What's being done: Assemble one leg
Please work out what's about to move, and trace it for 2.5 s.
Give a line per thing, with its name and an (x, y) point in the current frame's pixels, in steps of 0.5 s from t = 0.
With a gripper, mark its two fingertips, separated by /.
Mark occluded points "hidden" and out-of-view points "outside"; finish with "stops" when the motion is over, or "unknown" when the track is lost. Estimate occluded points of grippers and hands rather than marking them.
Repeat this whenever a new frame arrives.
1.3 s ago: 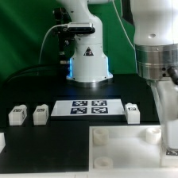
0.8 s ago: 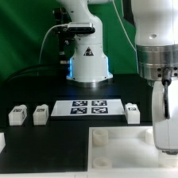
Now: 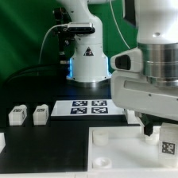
gripper: (152, 134)/outside (161, 135)/outside (166, 135)/outside (172, 135)/(173, 144) (173, 135)/(171, 143) outside/(176, 139)

